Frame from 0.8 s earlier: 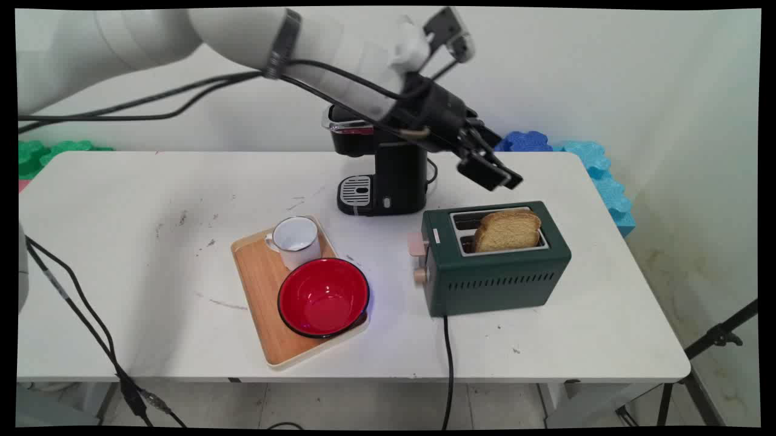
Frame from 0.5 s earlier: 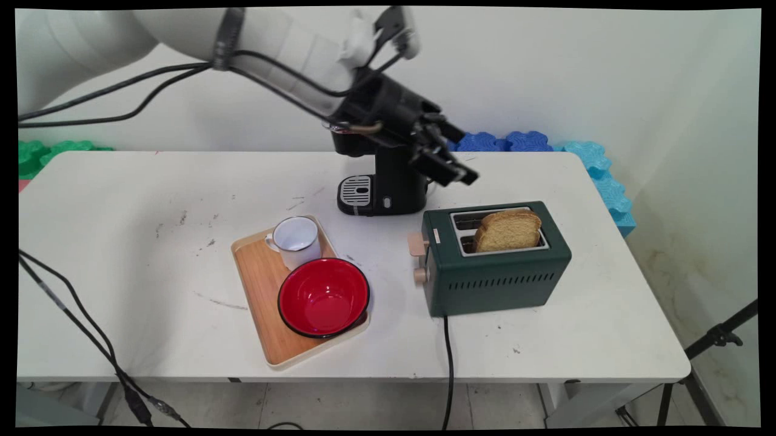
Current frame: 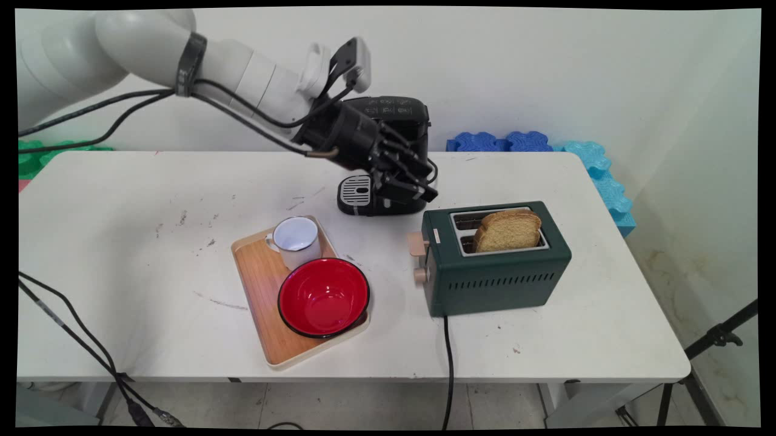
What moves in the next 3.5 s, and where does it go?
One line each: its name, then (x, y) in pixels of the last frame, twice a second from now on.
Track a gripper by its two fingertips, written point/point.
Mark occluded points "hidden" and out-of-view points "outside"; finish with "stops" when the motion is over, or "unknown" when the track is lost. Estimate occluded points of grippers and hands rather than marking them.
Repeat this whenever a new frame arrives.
slice of bread: (506, 235) (506, 235) (505, 237) (505, 240) (504, 242) (504, 247) (503, 251) (503, 254)
pink toaster lever: (416, 243) (416, 243) (416, 246) (417, 249) (417, 252) (417, 256) (416, 261) (416, 264)
black robot gripper: (433, 196)/(428, 172) (417, 202)/(416, 197) (417, 215)/(417, 211) (418, 229)/(419, 225) (420, 242)/(421, 239) (419, 247)/(420, 243) (418, 251)/(419, 247) (417, 254)/(418, 249)

